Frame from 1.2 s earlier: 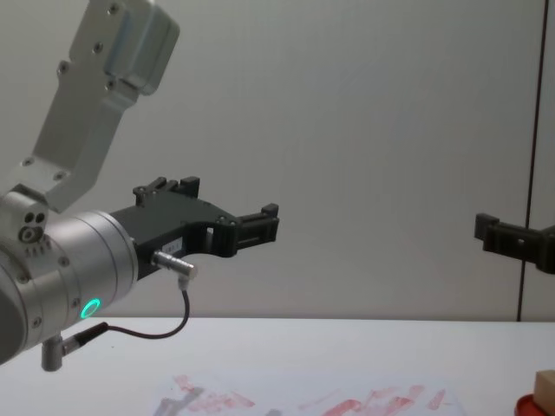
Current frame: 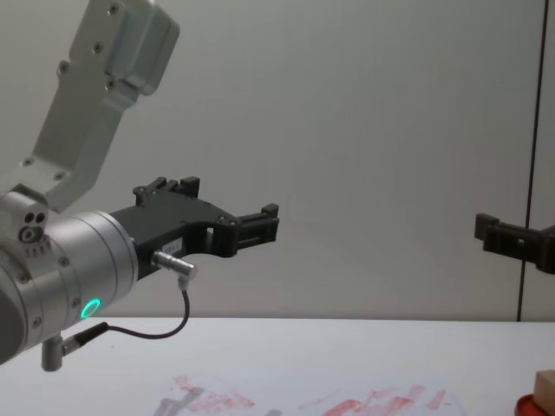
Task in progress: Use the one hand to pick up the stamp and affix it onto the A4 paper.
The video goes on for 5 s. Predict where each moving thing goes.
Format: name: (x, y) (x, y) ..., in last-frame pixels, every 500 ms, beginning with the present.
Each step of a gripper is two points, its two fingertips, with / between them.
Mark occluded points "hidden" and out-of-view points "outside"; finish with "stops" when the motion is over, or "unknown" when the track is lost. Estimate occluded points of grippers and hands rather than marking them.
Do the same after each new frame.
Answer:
wooden stamp: (549, 393) (549, 393) (549, 393) (549, 393) (549, 393) (549, 393) (549, 393) (546, 392) (522, 356) (462, 333) (388, 335)
right gripper: (481, 225)/(553, 210) outside outside outside outside (517, 393)/(553, 384) (522, 391)/(553, 382) (528, 388)/(553, 380) (506, 348)/(535, 341) (446, 322)/(477, 315) (372, 322)/(401, 315)

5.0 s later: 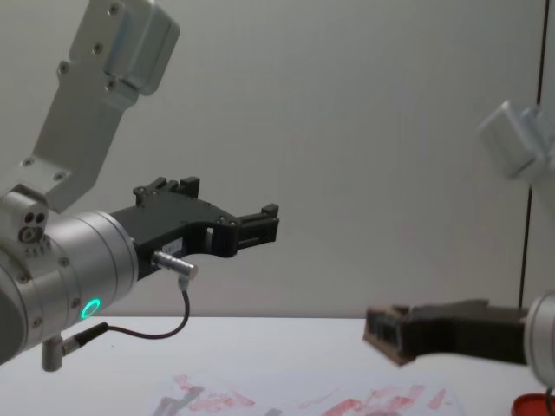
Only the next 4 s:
wooden stamp: (388, 335) (364, 407) (354, 412) (381, 344) (469, 310) (527, 326) (544, 352) (548, 377) (546, 400)
right gripper: (372, 322)/(401, 315) (349, 401)/(379, 393) (338, 411)/(368, 404) (365, 334)/(395, 329) (452, 295)/(482, 291) (511, 313)/(540, 308) (531, 342)/(553, 335) (532, 365)/(553, 359) (523, 382)/(553, 377)

